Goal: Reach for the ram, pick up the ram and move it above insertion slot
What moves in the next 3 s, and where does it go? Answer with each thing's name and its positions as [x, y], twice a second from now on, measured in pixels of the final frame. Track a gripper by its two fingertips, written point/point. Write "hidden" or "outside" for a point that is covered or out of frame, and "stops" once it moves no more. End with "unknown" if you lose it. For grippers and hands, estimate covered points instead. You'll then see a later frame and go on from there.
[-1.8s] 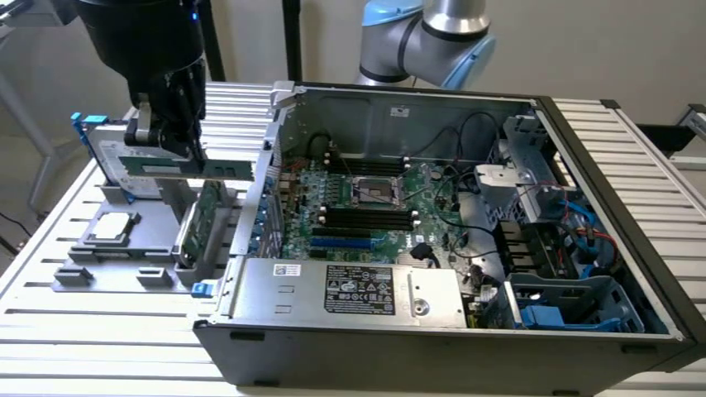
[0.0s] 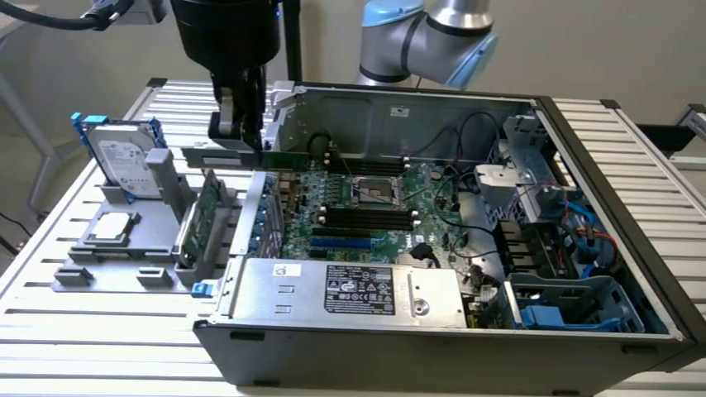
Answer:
green RAM stick: [245, 159] [265, 158] [286, 157] [309, 156] [324, 152] [339, 148] [351, 146]
gripper: [250, 158]/[249, 161] [268, 157]/[267, 159] [287, 155]/[286, 157] [308, 154]/[307, 156] [328, 152]/[328, 155] [343, 149]/[344, 152] [355, 145]/[355, 148]

